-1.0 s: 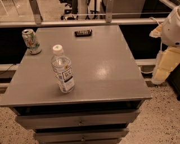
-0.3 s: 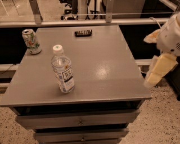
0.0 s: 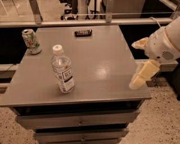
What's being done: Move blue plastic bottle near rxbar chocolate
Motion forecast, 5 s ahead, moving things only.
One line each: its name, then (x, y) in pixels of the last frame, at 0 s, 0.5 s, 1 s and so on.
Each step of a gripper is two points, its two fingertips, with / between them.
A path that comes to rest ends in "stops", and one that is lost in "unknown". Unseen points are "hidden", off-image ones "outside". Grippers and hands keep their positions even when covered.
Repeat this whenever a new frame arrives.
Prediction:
clear plastic bottle with white cap: (63, 71) (63, 71) (63, 71) (65, 69) (72, 63) (78, 58) (81, 54) (85, 50) (99, 37) (103, 29) (107, 21)
robot gripper with yellow fingers: (132, 87)/(132, 45) (95, 83)/(100, 46) (75, 84)/(81, 47) (65, 83)/(72, 49) (69, 75)/(75, 47) (73, 66)/(79, 46) (74, 61)/(81, 44) (79, 57)/(85, 40) (92, 44)/(99, 28) (96, 35)/(103, 21) (101, 26)/(106, 13)

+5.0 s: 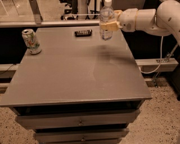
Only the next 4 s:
clear plastic bottle with white cap: (107, 21) (105, 20) (103, 19) (101, 19) (100, 21) (99, 22) (98, 22) stops
robot gripper with yellow fingers: (101, 26)/(106, 13) (99, 25)/(104, 13) (96, 23)/(102, 14) (95, 22)/(100, 14) (94, 23)/(100, 15) (93, 23)/(99, 16) (92, 25)/(101, 17) (90, 28)/(105, 17) (96, 32)/(114, 16)

